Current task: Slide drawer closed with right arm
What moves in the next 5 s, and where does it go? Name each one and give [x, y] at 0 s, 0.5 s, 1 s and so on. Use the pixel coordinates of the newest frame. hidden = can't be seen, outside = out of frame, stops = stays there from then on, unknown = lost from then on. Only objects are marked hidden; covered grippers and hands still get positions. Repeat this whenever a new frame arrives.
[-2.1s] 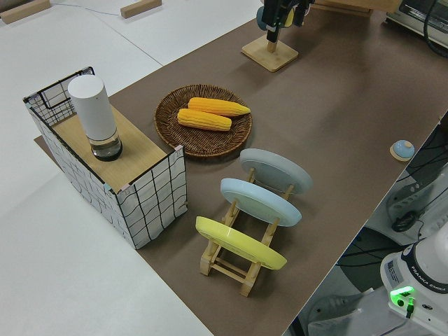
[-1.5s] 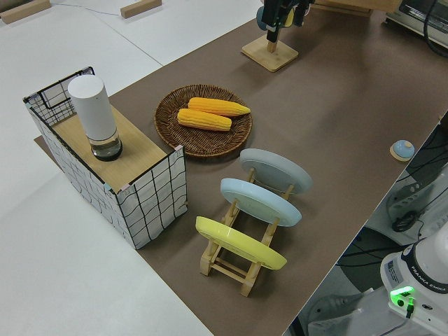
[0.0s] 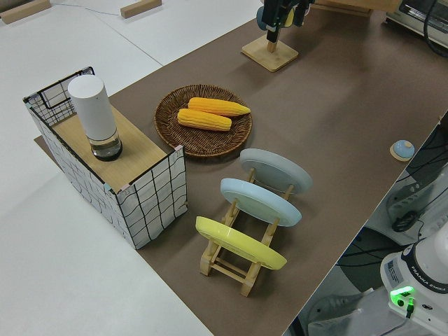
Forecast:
wooden drawer: [363, 3] [363, 3] [363, 3] [363, 3] [363, 3] [363, 3] [363, 3] [362, 4] [356, 4] [350, 4] [346, 4]

